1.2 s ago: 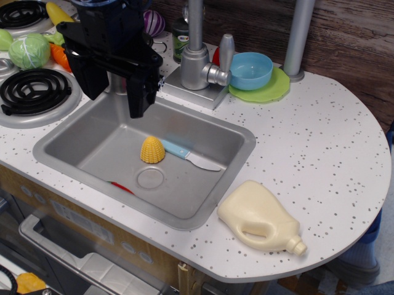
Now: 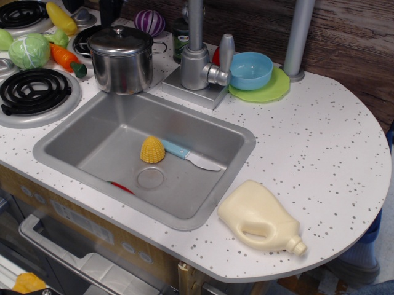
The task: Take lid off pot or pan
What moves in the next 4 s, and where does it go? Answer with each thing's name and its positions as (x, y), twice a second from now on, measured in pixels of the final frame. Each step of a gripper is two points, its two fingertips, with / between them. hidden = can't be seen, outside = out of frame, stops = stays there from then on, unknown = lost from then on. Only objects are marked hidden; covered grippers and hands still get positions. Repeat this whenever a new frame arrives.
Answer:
metal pot lid: (120, 41) (120, 41) (120, 41) (120, 41) (120, 42) (113, 38) (86, 26) (58, 48) (42, 75)
black robot gripper: (86, 9)/(108, 26) (88, 13)/(112, 27) (90, 16)/(116, 28) (94, 20)/(119, 30) (108, 31)/(122, 35) (107, 29)/(116, 32) (81, 16)/(90, 18) (53, 38)/(61, 41) (34, 65)/(42, 68)

